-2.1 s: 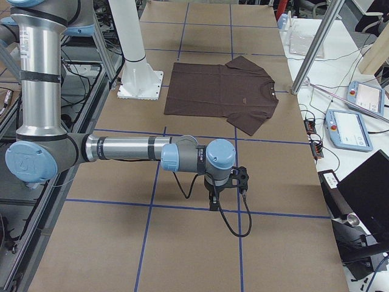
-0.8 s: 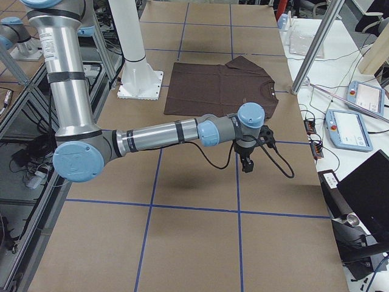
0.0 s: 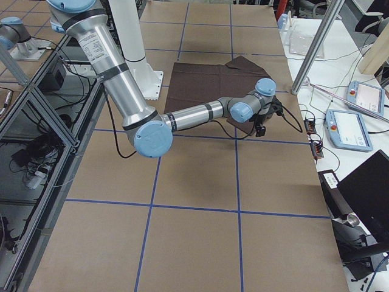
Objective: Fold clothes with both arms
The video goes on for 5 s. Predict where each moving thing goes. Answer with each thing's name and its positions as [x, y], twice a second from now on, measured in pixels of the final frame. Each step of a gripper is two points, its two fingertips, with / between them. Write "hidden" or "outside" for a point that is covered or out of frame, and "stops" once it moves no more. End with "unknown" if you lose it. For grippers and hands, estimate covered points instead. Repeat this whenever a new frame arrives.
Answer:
robot's right gripper: [251, 122]/[257, 136] [251, 122]/[255, 136] [249, 125]/[253, 138] [250, 125]/[254, 138] [250, 128]/[253, 139] [251, 132]/[252, 137] [253, 128]/[253, 129] [256, 109]/[256, 109] [251, 93]/[251, 94] [251, 91]/[251, 92] [252, 87]/[254, 95]

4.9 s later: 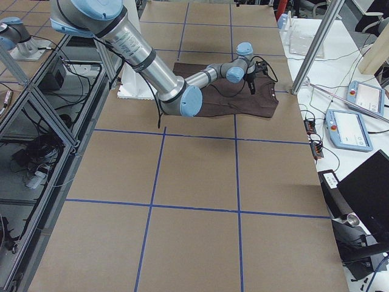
robot's left gripper: [242, 2]/[238, 8] [244, 14]/[242, 20] [241, 32]/[242, 37] [243, 46]/[244, 52] [243, 51]/[244, 57] [240, 54]/[242, 60] [240, 55]/[241, 60] [241, 56]/[242, 60] [241, 57]/[242, 59] [242, 58]/[243, 58] [246, 57]/[246, 57]
robot's right gripper: [252, 89]/[253, 94] [251, 84]/[253, 95] [247, 92]/[248, 104] [241, 99]/[244, 112] [239, 102]/[242, 114] stops

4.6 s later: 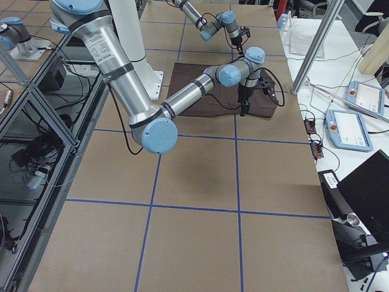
robot's left gripper: [243, 58]/[243, 58] [247, 58]/[247, 58] [248, 72]/[249, 72] [248, 74]/[249, 77] [240, 65]/[243, 70] [225, 47]/[225, 52] [217, 39]/[217, 44] stops
robot's right gripper: [239, 103]/[242, 116] [239, 104]/[241, 116] [238, 105]/[241, 117] [238, 105]/[240, 118] [231, 102]/[233, 114] [204, 99]/[202, 112] [176, 104]/[173, 117] [165, 104]/[163, 115] [166, 102]/[163, 112] [169, 104]/[166, 114] [169, 106]/[166, 116]

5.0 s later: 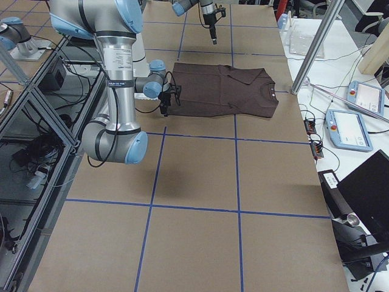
robot's left gripper: [215, 40]/[215, 45] [215, 40]/[215, 45] [215, 40]/[215, 45] [215, 40]/[215, 45] [212, 42]/[212, 46] [195, 53]/[198, 57] [183, 57]/[187, 63] [180, 57]/[183, 63] [176, 59]/[179, 65] stops
robot's right gripper: [169, 106]/[166, 116] [168, 107]/[166, 116] [167, 111]/[166, 114] [167, 112]/[167, 113] [168, 108]/[168, 108] [171, 106]/[171, 107] [174, 104]/[174, 104] stops

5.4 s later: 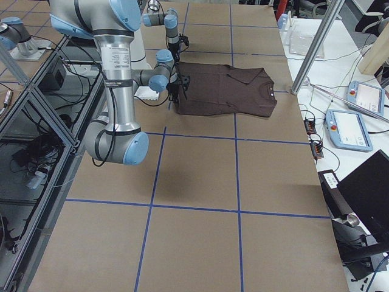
dark brown T-shirt: [222, 90] [222, 89] [220, 89] [213, 89] [208, 89] [208, 89] [216, 90] [222, 90] [225, 90] stops
robot's left gripper: [176, 64]/[177, 66] [176, 64]/[176, 64] [175, 58]/[175, 58] [170, 53]/[170, 54] [161, 50]/[161, 50] [170, 48]/[170, 48] [194, 46]/[194, 46] [217, 48]/[218, 48] [229, 53]/[229, 53] [233, 56]/[233, 57] [236, 60]/[236, 60]
robot's right gripper: [177, 102]/[177, 103] [177, 102]/[177, 102] [173, 100]/[173, 100] [157, 101]/[157, 101] [149, 98]/[149, 98] [165, 93]/[165, 93] [194, 91]/[194, 91] [222, 96]/[222, 96] [240, 102]/[239, 102] [244, 104]/[244, 104] [244, 105]/[244, 105]

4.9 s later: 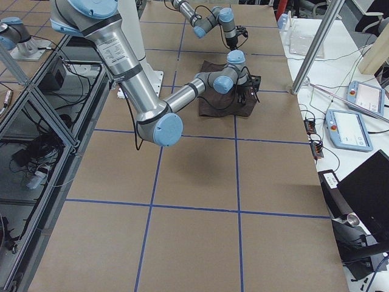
robot's left gripper: [236, 60]/[236, 60] [239, 58]/[239, 59] [242, 59]/[242, 60] [242, 60]/[242, 60] [242, 60]/[242, 60] [242, 60]/[243, 61] [240, 55]/[245, 61] [239, 54]/[244, 60] [239, 52]/[244, 57] stops
robot's right gripper: [244, 105]/[244, 105] [244, 105]/[244, 105] [248, 104]/[248, 104] [251, 104]/[251, 104] [251, 103]/[251, 104] [249, 103]/[249, 103] [248, 98]/[246, 105] [224, 100]/[221, 112] [207, 105]/[205, 116] [206, 108]/[204, 116] [204, 113]/[204, 114]

